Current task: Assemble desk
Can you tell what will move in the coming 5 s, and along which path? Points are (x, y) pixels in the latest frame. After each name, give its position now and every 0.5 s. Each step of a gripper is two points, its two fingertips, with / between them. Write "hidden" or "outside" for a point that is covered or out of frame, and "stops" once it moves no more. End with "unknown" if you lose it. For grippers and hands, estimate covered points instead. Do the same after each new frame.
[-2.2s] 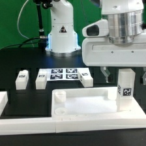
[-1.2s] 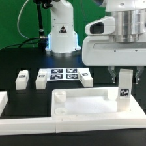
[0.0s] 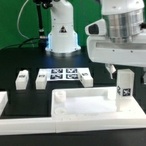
white table leg with tags: (125, 90) (125, 91) (124, 91) (124, 91) (123, 91) (122, 91) (120, 91) stops
white square tabletop: (90, 103) (90, 103) (90, 103) (90, 103) (89, 103) (89, 102) (88, 102) stops
gripper: (118, 79)/(141, 82) (112, 83)/(139, 81) (115, 86)/(131, 84) (119, 85)/(130, 85) (125, 84)/(132, 87) (125, 84)/(129, 88) (131, 86)/(129, 90) (132, 84)/(129, 93) (136, 64)/(136, 71) (136, 61)/(138, 67) (130, 59)/(141, 62)

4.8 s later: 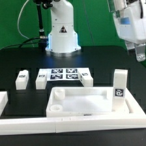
white table leg with tags: (85, 77) (85, 77) (85, 77) (85, 77) (85, 77) (85, 77) (85, 77) (85, 77) (85, 77) (85, 78) (83, 74)
gripper: (131, 57)/(140, 60) (125, 61)/(142, 63) (106, 68)/(127, 70) (99, 72)/(121, 71) (86, 77)/(105, 74) (81, 76)/(100, 74) (79, 76)/(98, 74) (78, 78)/(97, 77) (78, 79)/(97, 80) (83, 80)/(91, 80) (82, 79)/(91, 79)

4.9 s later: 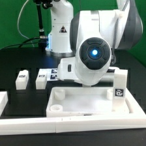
white table leg with tags: (85, 78) (78, 61) (78, 59) (74, 62) (67, 68) (58, 72) (50, 76) (54, 81) (56, 83) stops
gripper: (83, 80)/(91, 80) (74, 62)/(83, 62) (71, 62)/(81, 62) (65, 52)/(76, 51) (60, 60)/(71, 60) (50, 60)/(61, 61) (44, 65)/(55, 66) (48, 70)/(60, 70) (52, 73)/(63, 73) (50, 72)/(62, 73) (51, 72)/(62, 73)

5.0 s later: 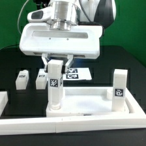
white table leg with tags: (119, 91) (118, 90) (118, 90) (118, 90) (118, 90) (118, 90) (118, 90) (119, 90) (123, 89) stops
white table leg with tags: (55, 84) (56, 88) (54, 88) (53, 88) (53, 88) (53, 88) (54, 88) (56, 88) (58, 89) (61, 91) (60, 91)
gripper: (51, 72)/(62, 73) (51, 76)/(62, 77) (49, 78)/(64, 79) (44, 77)/(69, 79) (35, 73)/(61, 74) (32, 67)/(58, 66) (42, 76)/(67, 75) (48, 77)/(63, 77) (53, 77)/(61, 78) (63, 79)/(63, 82) (61, 78)/(68, 82)

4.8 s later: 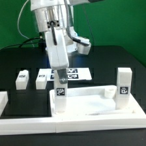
gripper: (63, 79)/(64, 82) (62, 79)/(78, 82) (49, 81)/(73, 80) (52, 84)/(73, 82) (56, 83)/(65, 84) (62, 83)/(64, 86) (57, 81)/(75, 84) (49, 83)/(75, 80) (50, 83)/(71, 80) (53, 82)/(65, 82) (57, 81)/(62, 83)

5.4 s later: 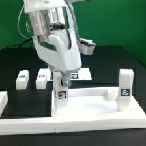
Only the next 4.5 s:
gripper: (56, 79)/(65, 85) (49, 83)/(72, 83) (48, 85)/(76, 81) (54, 84)/(66, 83) (52, 83)/(60, 85) (52, 82)/(56, 85) (49, 82)/(69, 85) (46, 85)/(73, 81) (53, 84)/(67, 82) (54, 83)/(65, 84)

